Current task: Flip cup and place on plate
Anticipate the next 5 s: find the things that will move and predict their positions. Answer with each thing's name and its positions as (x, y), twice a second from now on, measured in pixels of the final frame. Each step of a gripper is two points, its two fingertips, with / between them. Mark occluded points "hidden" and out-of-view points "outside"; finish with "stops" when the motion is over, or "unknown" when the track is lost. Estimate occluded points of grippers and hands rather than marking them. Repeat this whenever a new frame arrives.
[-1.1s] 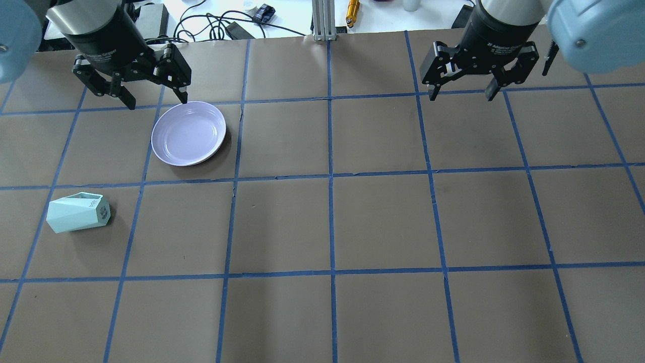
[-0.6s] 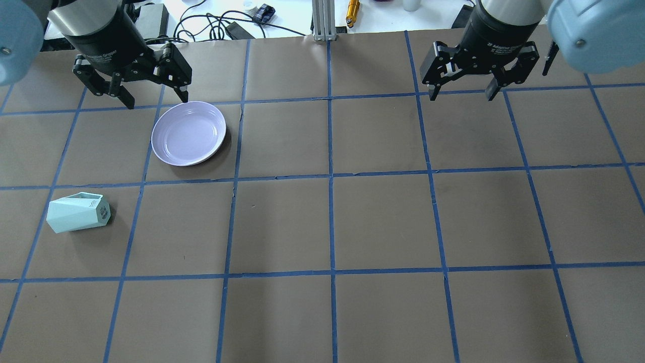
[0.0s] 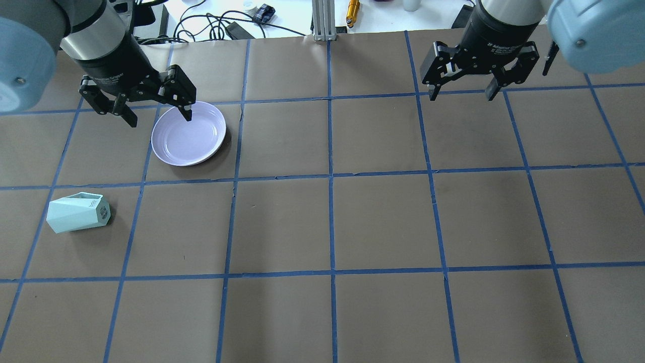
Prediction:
mint green faceted cup: (79, 213) (79, 213) (79, 213) (79, 213) (79, 213) (79, 213) (79, 213) (80, 212) (82, 212) (79, 210) (81, 180)
robot's left gripper: (139, 123)/(188, 117) (97, 130)/(147, 120) (35, 153)/(82, 145) outside/(34, 171) outside/(27, 190) (26, 210)/(45, 195) (44, 213)/(57, 197) (62, 212)/(68, 195) (71, 208)/(74, 196) (71, 200)/(71, 199) (62, 176)/(63, 175)

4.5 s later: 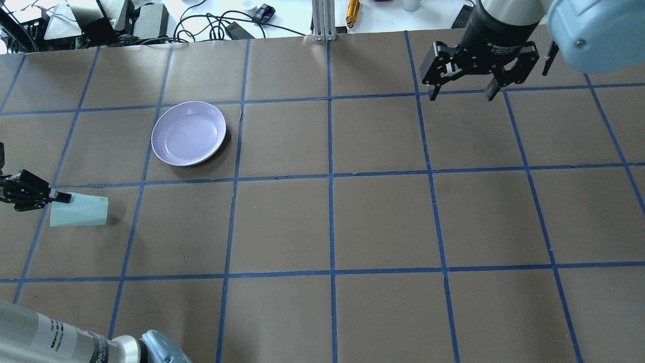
mint green faceted cup: (79, 210) (81, 179) (94, 150) (132, 126) (166, 116) (175, 122) (178, 129) stops
robot's left gripper: (71, 200)/(71, 199) (62, 175)/(63, 174) (97, 139)/(98, 139) (143, 122)/(144, 123) (176, 116)/(177, 117) (185, 123)/(186, 124) (189, 129)/(190, 130) (181, 127)/(193, 134) (153, 114)/(188, 124) (130, 108)/(176, 114) (138, 103)/(189, 101)

